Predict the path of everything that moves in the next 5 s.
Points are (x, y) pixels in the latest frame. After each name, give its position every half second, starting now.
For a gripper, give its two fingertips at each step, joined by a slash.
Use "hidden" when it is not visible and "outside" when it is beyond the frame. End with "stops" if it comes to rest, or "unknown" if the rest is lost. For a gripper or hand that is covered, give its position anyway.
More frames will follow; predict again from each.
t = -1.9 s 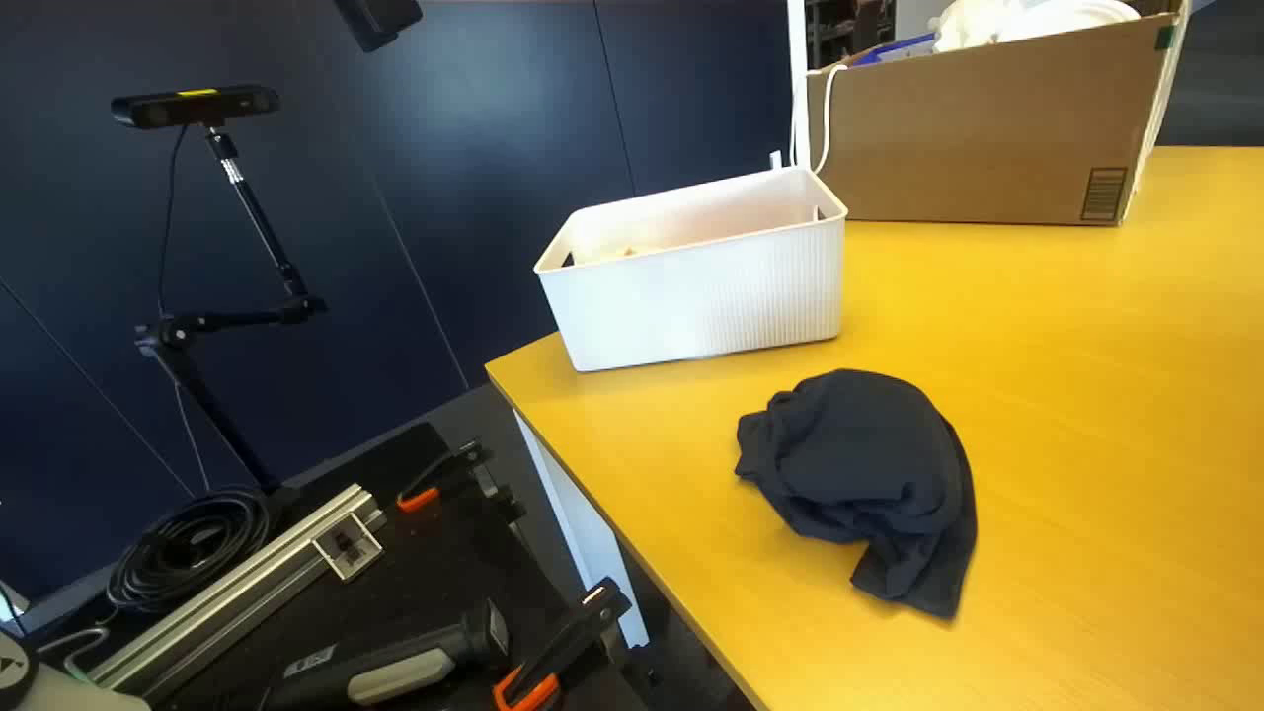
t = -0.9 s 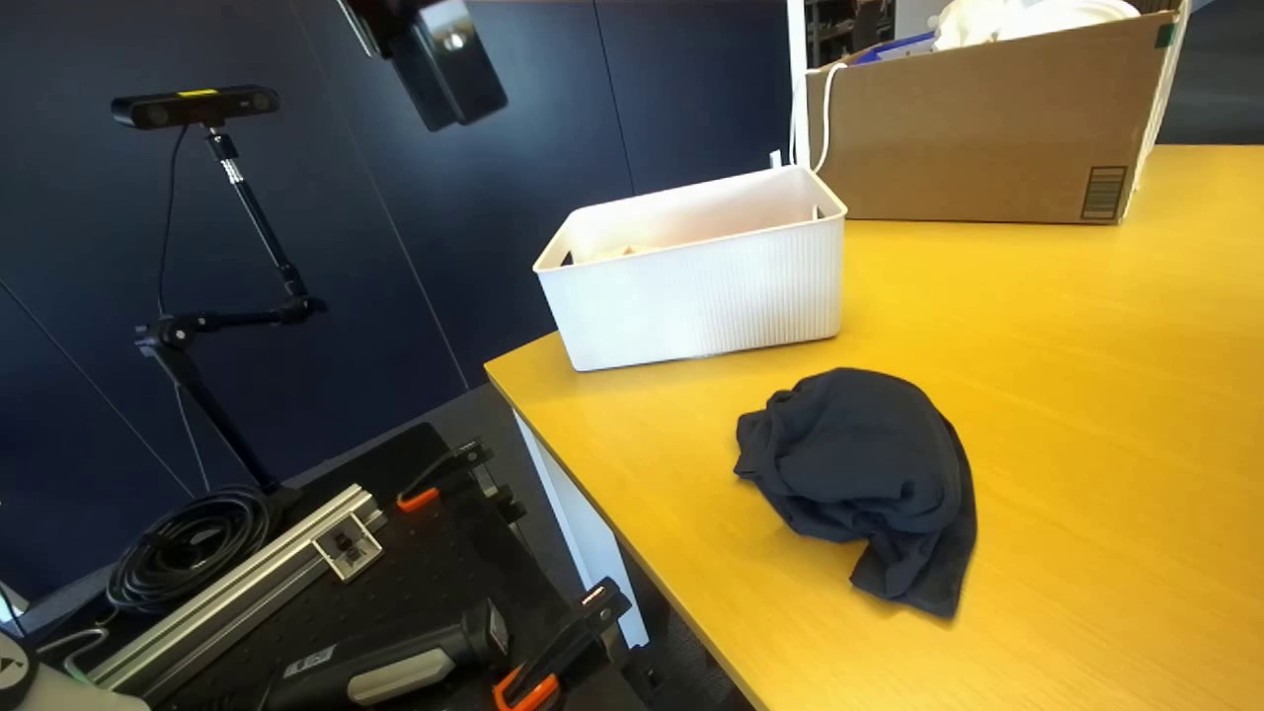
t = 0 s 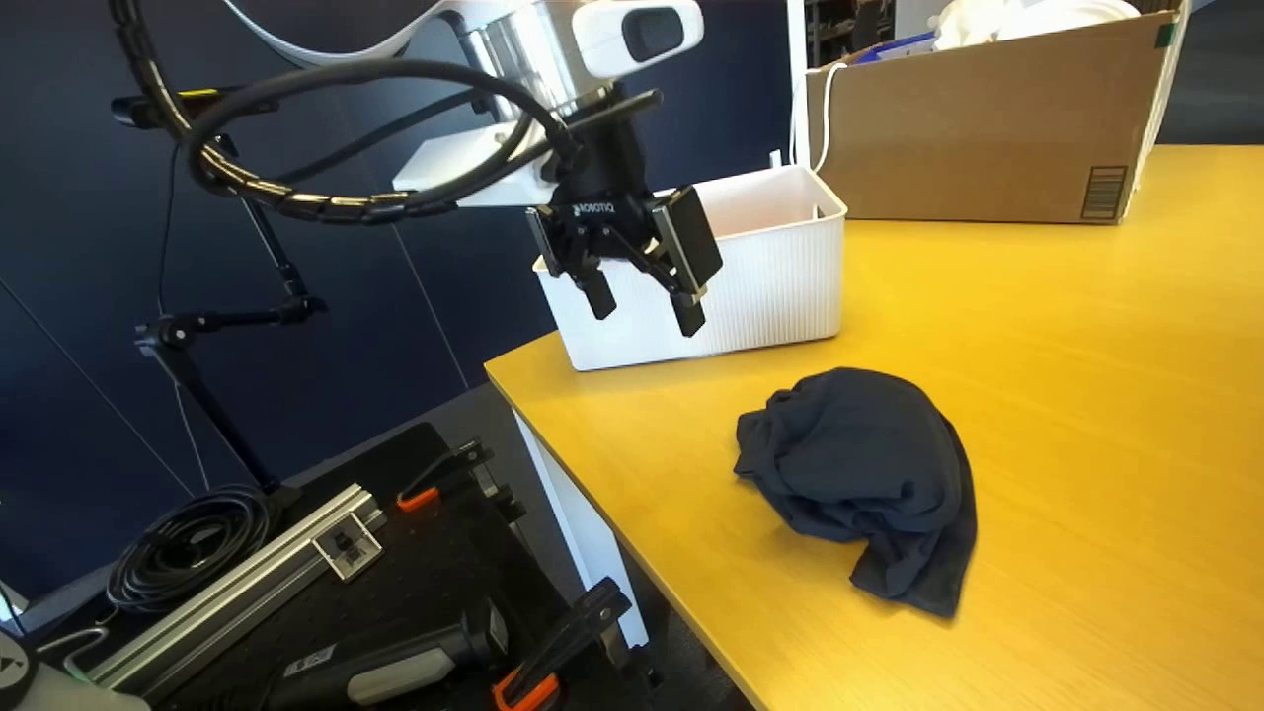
dark navy shirt: (865, 480) (865, 480) (865, 480) (865, 480) (867, 480) (825, 420) (776, 352) (899, 421) (1142, 454) (1017, 378) (852, 293)
gripper: (692, 326)/(611, 312) (731, 447)/(639, 417) (832, 469)/(736, 441) (846, 463)/(787, 450) (818, 459)/(813, 458) (791, 344)/(789, 344) (755, 233)/(753, 233) (964, 225)/(959, 225) outside outside outside

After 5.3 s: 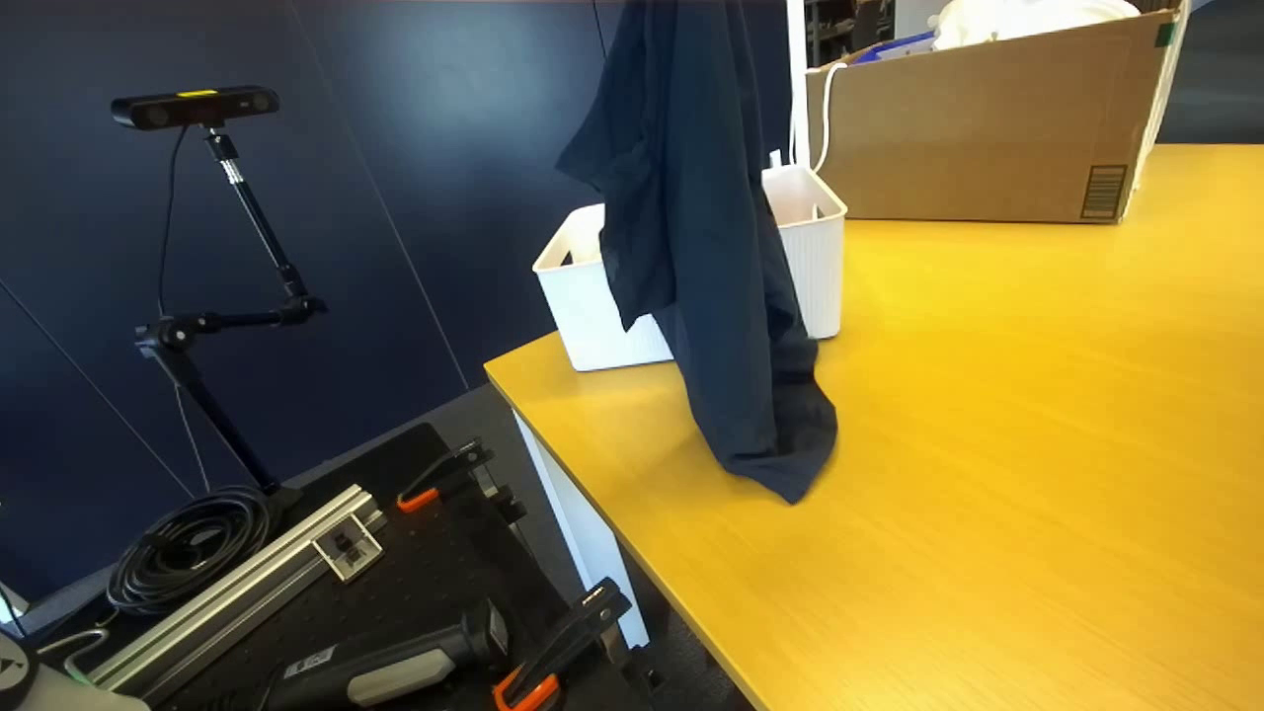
dark navy shirt: (701, 227) (885, 380) (1033, 535) stops
gripper: outside outside outside (1022, 46)/(913, 36) (779, 218)/(725, 158) (790, 328)/(766, 238) (809, 391)/(804, 306) (829, 479)/(832, 390) (903, 504)/(901, 412) (928, 478)/(924, 417) (943, 452)/(942, 442)

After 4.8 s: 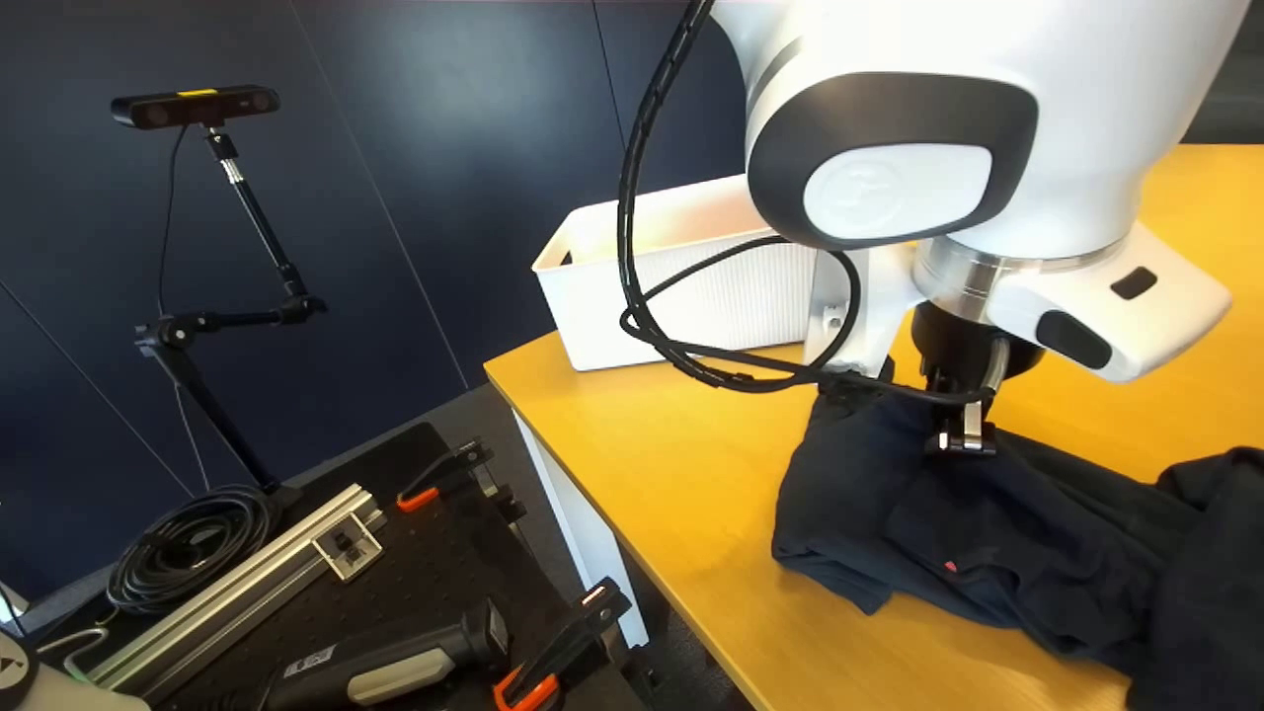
dark navy shirt: (1033, 531) (1031, 528) (1031, 513) (1119, 489) (1165, 425) (1168, 351) (1182, 326) (1082, 341) (905, 365) (796, 372) (734, 368)
gripper: (935, 461)/(932, 430) (939, 433)/(938, 429) (991, 401)/(988, 397) outside outside outside outside outside outside outside outside

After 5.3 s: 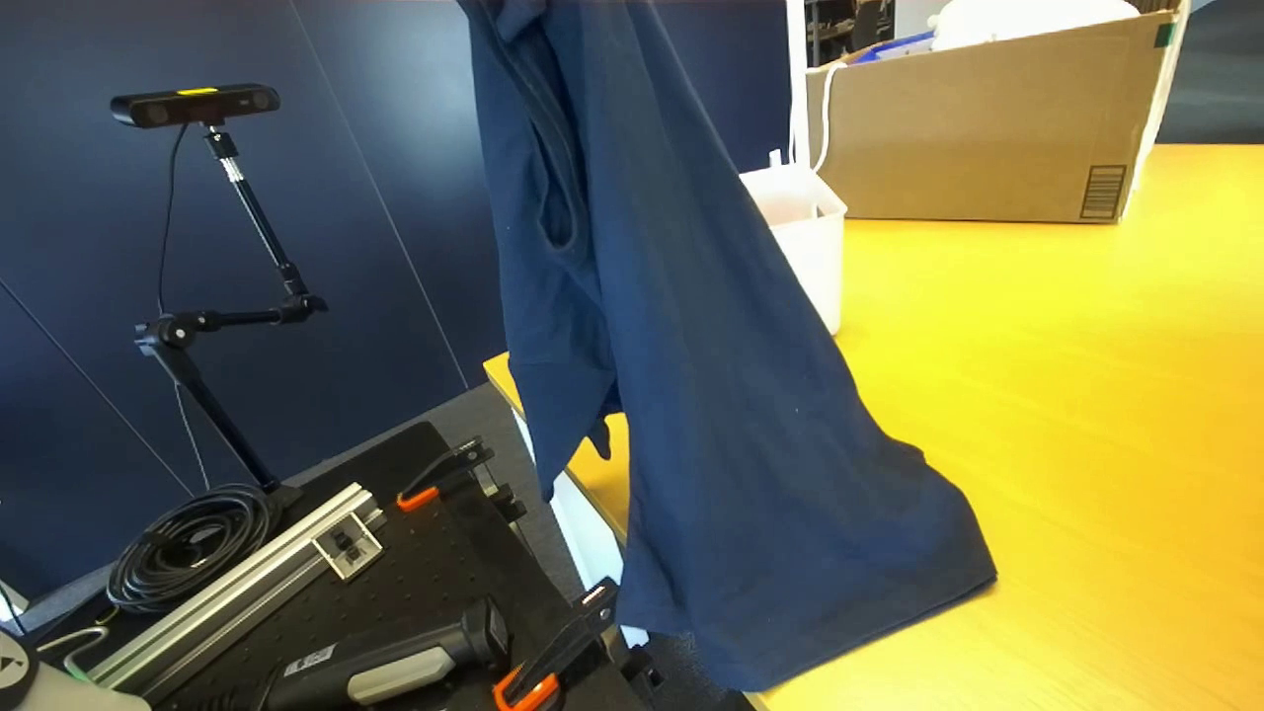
dark navy shirt: (701, 365) (568, 217) (561, 227) (841, 403) (913, 484) (967, 553) (953, 558) (939, 563) stops
gripper: outside outside outside outside (1056, 107)/(1052, 105) outside outside/(1197, 172) (971, 183)/(922, 152) (657, 337)/(686, 271) (615, 548)/(664, 434) (706, 598)/(736, 479)

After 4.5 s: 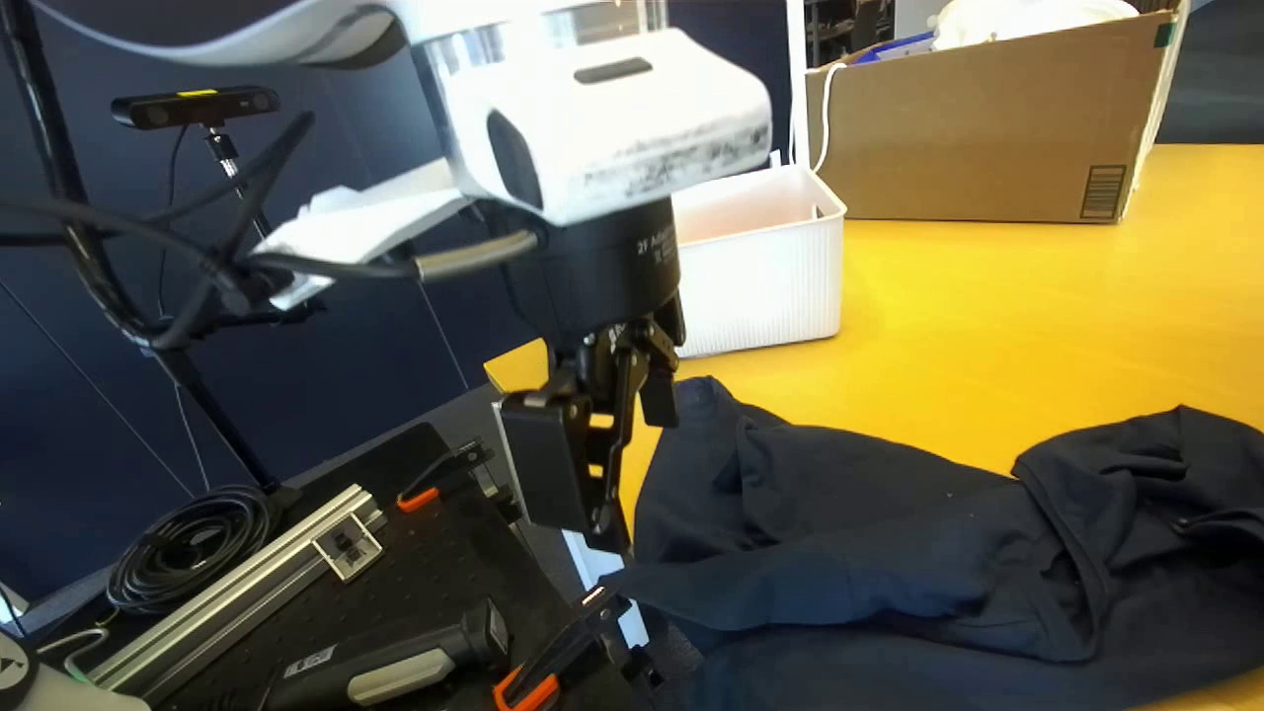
dark navy shirt: (938, 563) (938, 563) (938, 563) (939, 563) (940, 563) (942, 561) (965, 512) (976, 482) (976, 475) (951, 479) (940, 493)
gripper: (609, 539)/(659, 428) (701, 595)/(732, 476) (756, 642)/(776, 525) (808, 654)/(816, 558) (832, 608)/(833, 579) (945, 543)/(944, 536) (1115, 277)/(1111, 273) (1094, 159)/(1090, 157) (1145, 173)/(1141, 171) (1108, 170)/(1104, 167) (1094, 159)/(1056, 134)

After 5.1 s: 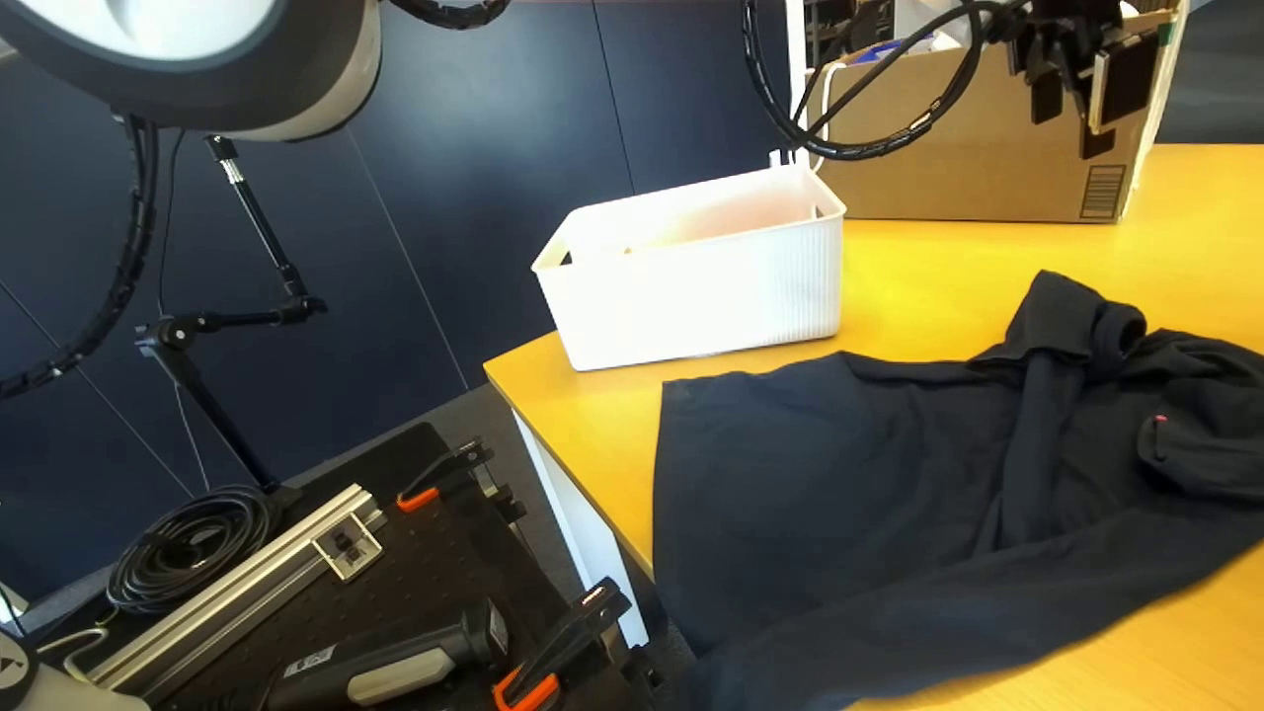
gripper: (1099, 154)/(1054, 124) (1010, 206)/(971, 159) (981, 270)/(955, 220) (993, 298)/(968, 245) (988, 396)/(967, 334) (1048, 429)/(1019, 360) (1057, 392)/(1025, 327) (1068, 392)/(1035, 327) (1081, 379)/(1046, 316) (1072, 361)/(1050, 324) (1054, 367)/(1053, 364)

